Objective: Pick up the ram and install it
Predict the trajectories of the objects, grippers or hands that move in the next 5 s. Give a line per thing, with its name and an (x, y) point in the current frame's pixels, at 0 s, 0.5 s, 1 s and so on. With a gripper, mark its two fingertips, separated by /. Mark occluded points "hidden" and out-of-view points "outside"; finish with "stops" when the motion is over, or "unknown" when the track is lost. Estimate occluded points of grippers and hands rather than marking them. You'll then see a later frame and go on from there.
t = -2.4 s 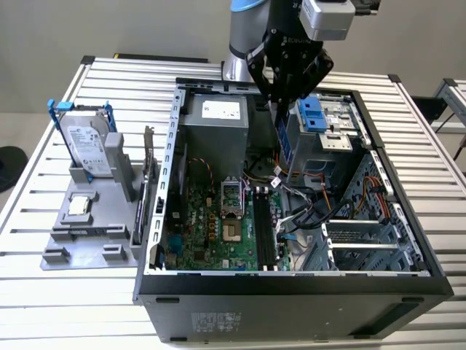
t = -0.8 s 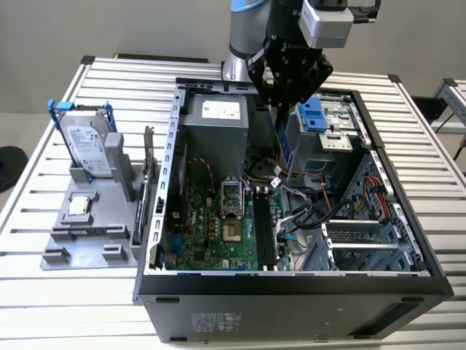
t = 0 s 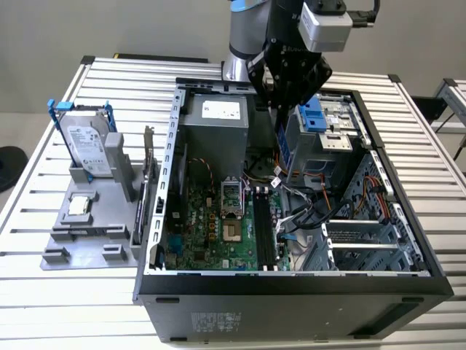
blue RAM stick: (283, 146) (283, 147) (282, 149) (282, 151) (282, 152) (282, 154) (281, 156) (281, 159) (281, 161) (280, 163) (280, 166)
black robot gripper: (277, 134)/(282, 134) (277, 135)/(282, 135) (277, 137)/(282, 137) (277, 139)/(282, 139) (276, 140)/(281, 140) (276, 142)/(281, 142) (275, 145)/(280, 145) (275, 147)/(280, 147) (275, 149)/(280, 149) (275, 152)/(280, 152) (274, 154)/(279, 154)

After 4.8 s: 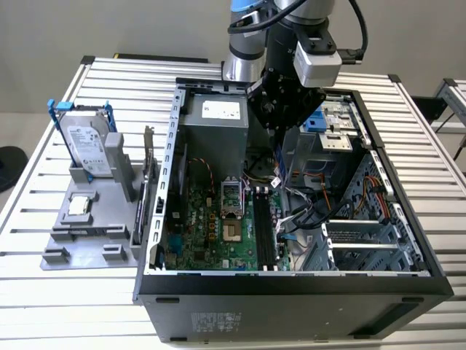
blue RAM stick: (280, 165) (280, 167) (279, 169) (279, 171) (279, 172) (279, 173) (279, 174) (279, 175) stops
black robot gripper: (275, 153)/(280, 153) (274, 155)/(279, 155) (274, 157)/(279, 157) (274, 159)/(279, 159) (274, 160)/(279, 160) (273, 161)/(278, 161) (273, 162)/(278, 162) (273, 163)/(278, 163) stops

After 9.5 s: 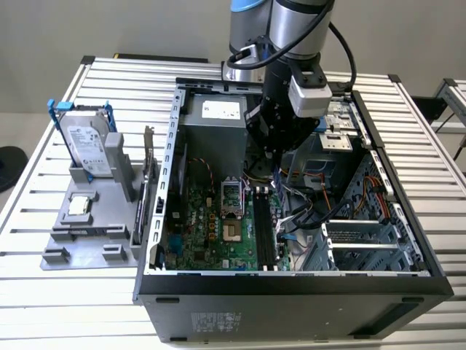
blue RAM stick: (278, 182) (279, 183) (281, 184) (282, 185) (282, 188) (282, 191) (282, 194) (282, 197) (282, 199) (282, 202) (282, 204)
black robot gripper: (273, 171)/(278, 171) (274, 172)/(279, 172) (276, 173)/(281, 173) (277, 174)/(282, 174) (278, 177)/(283, 177) (278, 180)/(283, 180) (278, 184)/(283, 184) (278, 187)/(283, 187) (278, 189)/(283, 189) (278, 192)/(283, 192) (277, 194)/(282, 194)

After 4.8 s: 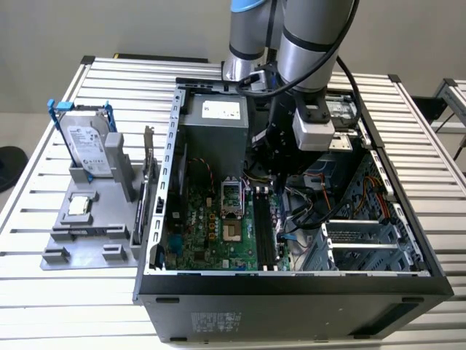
blue RAM stick: (282, 203) (282, 206) (281, 208) (281, 211) (281, 213) (280, 216) (279, 218) (279, 219) (278, 221) (278, 223) (277, 225)
black robot gripper: (277, 193)/(282, 193) (277, 196)/(282, 196) (277, 199)/(282, 199) (277, 201)/(282, 201) (277, 204)/(282, 204) (276, 207)/(281, 207) (276, 209)/(280, 209) (275, 211)/(279, 211) (275, 213)/(279, 213) stops

